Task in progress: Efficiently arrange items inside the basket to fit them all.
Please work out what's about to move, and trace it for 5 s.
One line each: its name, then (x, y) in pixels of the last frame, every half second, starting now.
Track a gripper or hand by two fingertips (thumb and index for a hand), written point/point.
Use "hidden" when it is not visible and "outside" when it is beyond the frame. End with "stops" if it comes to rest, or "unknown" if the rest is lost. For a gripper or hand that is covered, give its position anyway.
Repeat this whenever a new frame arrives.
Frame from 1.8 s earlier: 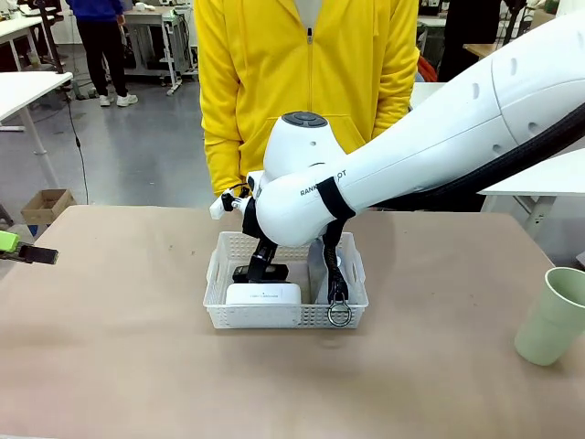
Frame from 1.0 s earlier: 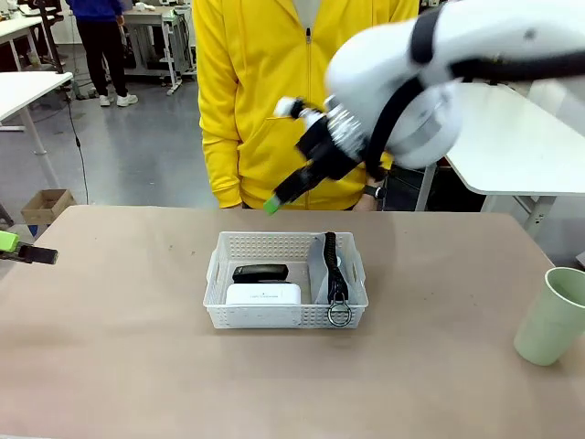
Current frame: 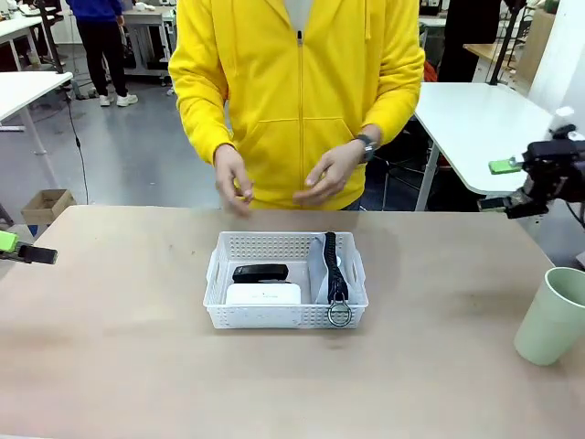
hand on the left: (250, 198)/(250, 215) (254, 240)/(234, 270) (254, 247)/(237, 271) (244, 202)/(248, 213) (225, 222)/(218, 233) (220, 223)/(214, 234) (216, 224)/(209, 235) (230, 224)/(223, 235) (245, 223)/(238, 234) (259, 220)/(252, 232) (257, 217)/(251, 230)
hand on the right: (308, 183)/(294, 198) (290, 235)/(292, 265) (296, 242)/(295, 271) (307, 202)/(299, 224) (332, 218)/(338, 231) (333, 219)/(339, 231) (335, 219)/(340, 232) (346, 221)/(351, 233) (356, 221)/(362, 233) (362, 219)/(366, 231) (353, 218)/(357, 231)
robot's right gripper: (476, 204)/(484, 169) (488, 220)/(495, 185) (488, 215)/(496, 180) (488, 215)/(496, 180) (500, 213)/(512, 180) outside outside outside outside outside (583, 322)/outside

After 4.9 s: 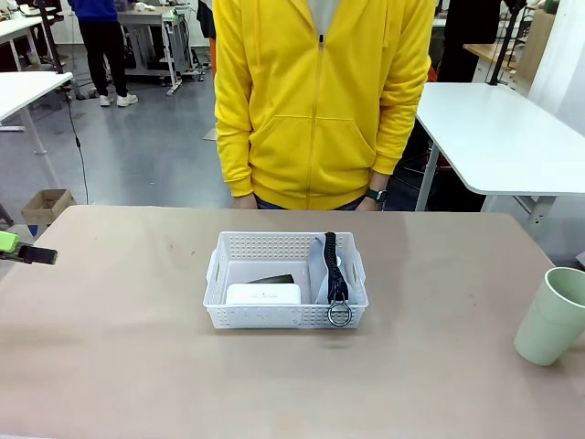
pale green cup: (556, 316) (556, 316) (555, 314) (551, 312) (547, 312) (546, 312) (549, 309) (569, 293) (579, 260) (578, 262) (448, 216)
hand on the left: (259, 217)/(252, 230) (251, 217)/(245, 230) (246, 218)/(239, 230) (247, 221)/(240, 233) stops
robot's right gripper: outside (566, 331)/outside (552, 328)/(569, 367) (533, 318)/(545, 352) (522, 312)/(538, 345) (522, 304)/(530, 320) (524, 304)/(533, 319) (553, 276)/(579, 295) (555, 252)/(582, 266) (555, 254)/(580, 269) (441, 218)/(460, 242)

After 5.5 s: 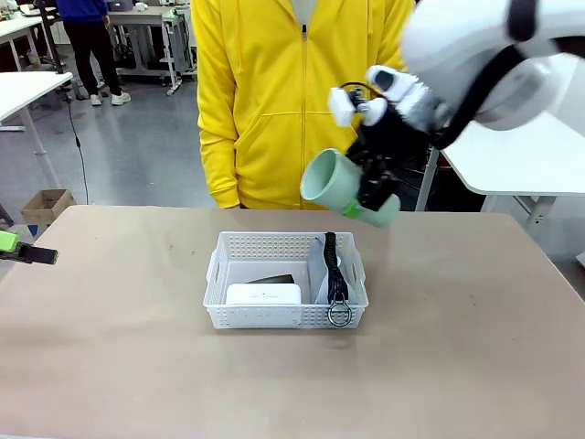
pale green cup: (348, 187) (323, 205) (297, 223) (271, 241) (267, 247) (265, 253) (264, 256) (264, 262) stops
robot's right gripper: (343, 188)/(349, 215) (287, 198)/(288, 223) (259, 225)/(250, 246) (270, 238)/(264, 260) (270, 238)/(263, 259) (263, 250)/(257, 272) (262, 254)/(258, 275) (263, 252)/(258, 275) (264, 249)/(258, 273) (271, 237)/(265, 262) (318, 208)/(310, 224)

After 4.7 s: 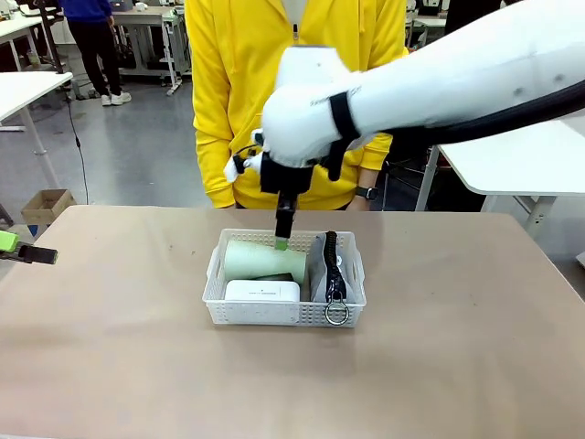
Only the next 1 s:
robot's right gripper: (286, 223)/(280, 246) (353, 200)/(342, 204) (441, 213)/(447, 190)

